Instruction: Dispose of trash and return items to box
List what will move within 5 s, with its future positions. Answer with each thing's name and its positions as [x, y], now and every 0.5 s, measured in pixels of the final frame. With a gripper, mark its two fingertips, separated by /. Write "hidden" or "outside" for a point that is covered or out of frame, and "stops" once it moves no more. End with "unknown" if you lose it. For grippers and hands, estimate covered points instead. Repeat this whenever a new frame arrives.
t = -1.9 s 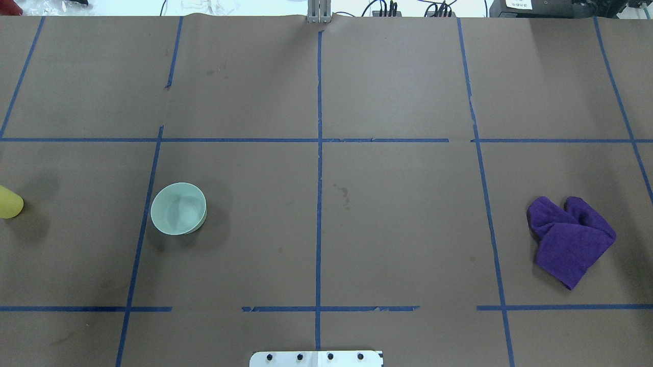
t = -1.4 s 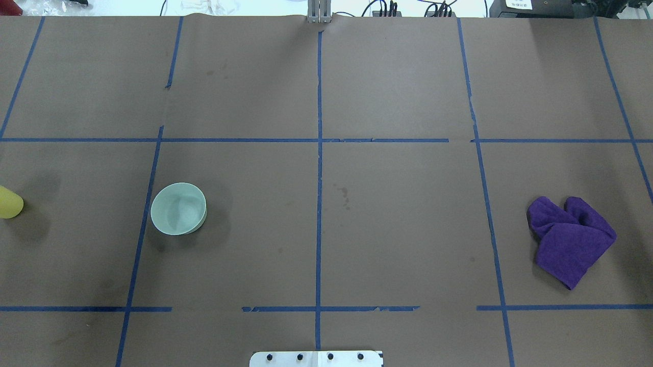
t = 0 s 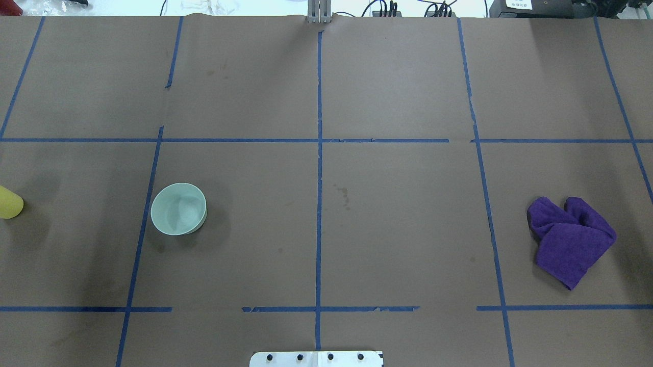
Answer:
robot's right gripper: outside outside outside outside outside outside outside outside outside [629, 175]/outside [611, 175]/[646, 173]

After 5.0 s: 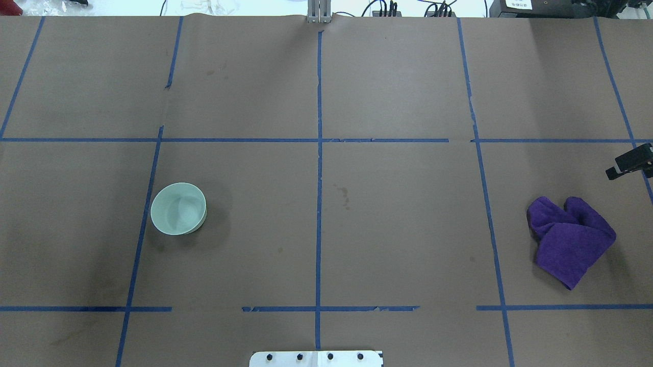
purple cloth: [570, 240] [570, 240] [572, 238] [594, 215] [616, 191] hidden hidden hidden hidden hidden hidden
robot's left gripper: outside outside outside outside outside/[4, 114] [65, 136]/[100, 132] [92, 142]/[126, 137] [115, 158]/[150, 152] [140, 188]/[176, 182] [150, 213]/[186, 208] [146, 218]/[182, 213]
robot's right gripper: [611, 175]/[646, 173] [578, 209]/[613, 209] [589, 235]/[626, 235] [597, 236]/[605, 236] [644, 194]/[646, 194] outside outside outside outside outside outside

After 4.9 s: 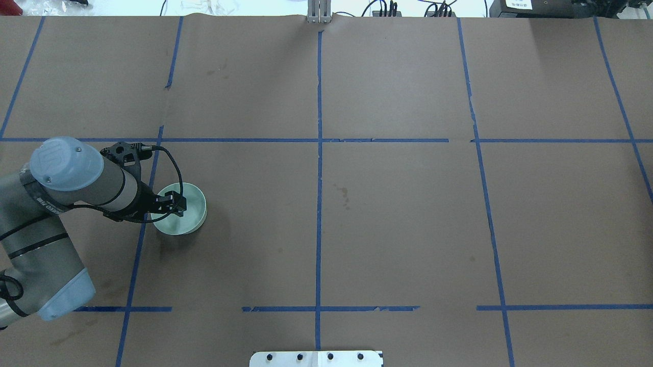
robot's left gripper: [146, 217]/[182, 212] [158, 217]/[174, 215] [127, 183]/[128, 183] outside outside outside outside outside outside outside outside
robot's right gripper: outside outside outside outside [646, 141]/outside [640, 143]/outside [638, 144]/outside [636, 144]/outside [637, 144]/outside [635, 147]/outside [645, 159]/outside

